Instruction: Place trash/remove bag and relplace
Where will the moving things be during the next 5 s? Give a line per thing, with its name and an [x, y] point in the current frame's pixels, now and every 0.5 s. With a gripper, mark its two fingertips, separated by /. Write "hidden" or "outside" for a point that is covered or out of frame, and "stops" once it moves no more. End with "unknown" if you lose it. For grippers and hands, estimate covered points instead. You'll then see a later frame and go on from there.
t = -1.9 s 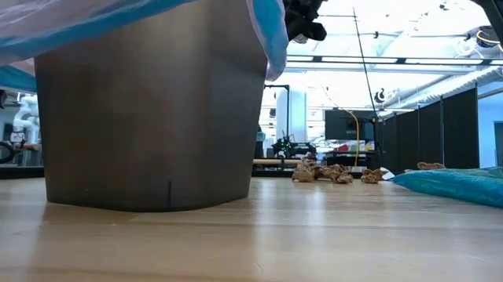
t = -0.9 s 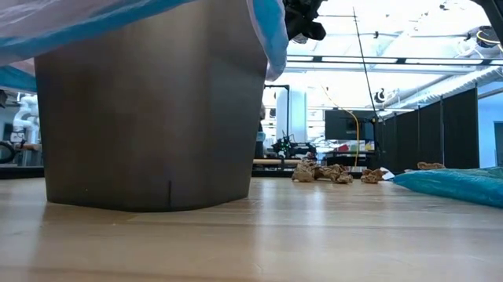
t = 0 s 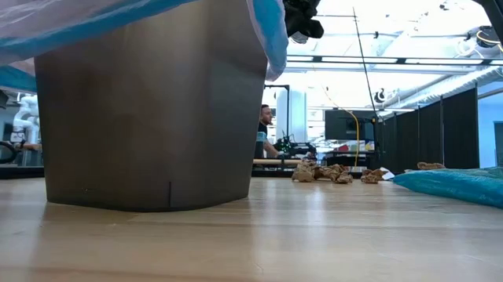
robot's left gripper: [187, 162]/[187, 162] [184, 153]/[186, 153] [177, 165]/[185, 165] [188, 166]/[189, 166] [204, 79]/[204, 79] outside outside outside outside [182, 21]/[183, 20] [201, 51]/[201, 51]
robot's right gripper: [278, 42]/[278, 42] [278, 42]/[278, 42] [278, 41]/[278, 41] [278, 40]/[278, 40] [274, 38]/[274, 38] [269, 36]/[269, 36] [269, 35]/[269, 35] [269, 34]/[269, 34] [267, 28]/[267, 28] [264, 75]/[264, 75] [273, 52]/[273, 52]

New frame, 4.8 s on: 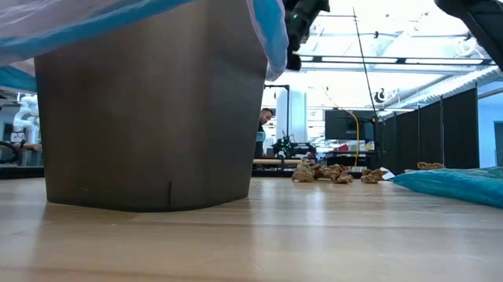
robot's left gripper: [188, 38]/[188, 38] [220, 93]/[220, 93] [228, 138]/[230, 136] [234, 158]/[240, 157] [234, 173]/[238, 172] [246, 120]/[246, 120] [223, 9]/[223, 9] outside outside outside outside
robot's right gripper: [266, 70]/[266, 70] [289, 25]/[289, 25] [303, 9]/[303, 9] [302, 8]/[302, 8] [302, 8]/[302, 8] [302, 5]/[302, 5] [297, 1]/[297, 1] outside stops

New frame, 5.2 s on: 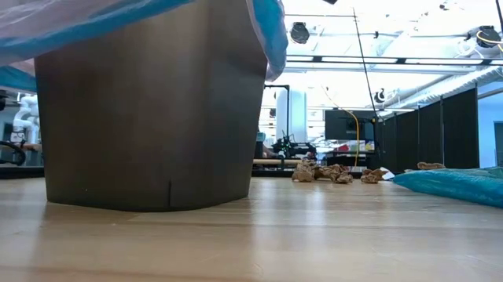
dark trash bin with plastic liner: [151, 90] [151, 90] [151, 90] [169, 88] [199, 86] [215, 91] [225, 92] stops
robot's left gripper: outside [210, 8]/outside [206, 17]/[201, 4] [208, 51]/[204, 44] [207, 55]/[207, 55] [217, 61]/[217, 60] [220, 67]/[219, 61] [235, 36]/[235, 28] [210, 16]/[211, 15] [199, 14]/[200, 14] [196, 26]/[196, 26]
robot's right gripper: outside outside outside outside [297, 0]/[297, 0] [299, 4]/[299, 4] [299, 4]/[299, 4] [296, 4]/[297, 6] [307, 49]/[309, 50] [321, 118]/[321, 119] [328, 147]/[338, 151]

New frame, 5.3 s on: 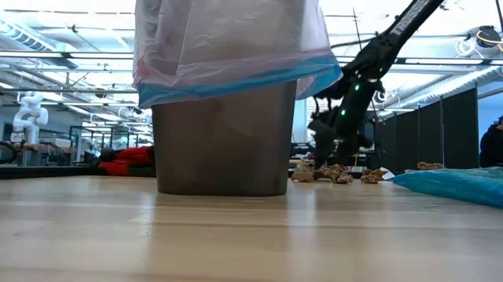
robot's right gripper: [316, 167]/[334, 170] [325, 186]/[337, 186] [331, 159]/[331, 159] [323, 99]/[323, 99] outside outside outside [337, 56]/[343, 66] [309, 127]/[318, 134] [297, 167]/[308, 172] [300, 155]/[300, 155]

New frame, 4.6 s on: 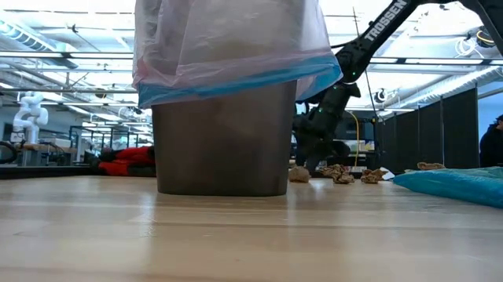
robot's left gripper: [195, 28]/[195, 28] [195, 28]/[195, 28] [198, 29]/[198, 29] [203, 35]/[203, 35] stops
robot's right gripper: [296, 167]/[305, 172] [297, 137]/[297, 137] [284, 1]/[284, 1] outside outside/[270, 4] [325, 96]/[333, 104] [327, 159]/[338, 162] [342, 179]/[345, 179] [299, 39]/[299, 40] outside outside

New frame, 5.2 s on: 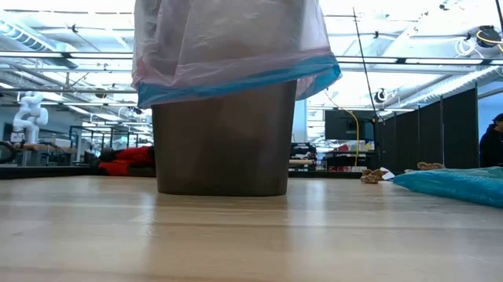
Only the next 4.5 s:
crumpled brown paper: [373, 176] [373, 176] [373, 176] [361, 157] [314, 80] hidden hidden hidden hidden hidden
robot's left gripper: [201, 36]/[201, 36] [201, 36]/[201, 36] [199, 40]/[199, 40] [199, 45]/[200, 45] [198, 46]/[198, 46] [197, 46]/[197, 46] [197, 47]/[197, 47] [194, 49]/[194, 49] [195, 51]/[195, 51] [196, 54]/[196, 54]
robot's right gripper: outside [341, 88]/[349, 94] [368, 160]/[379, 161] [371, 179]/[372, 179] [304, 47]/[304, 47] [261, 3]/[261, 4] outside/[259, 6] [341, 44]/[350, 54] [357, 137]/[371, 132] [362, 175]/[373, 166]

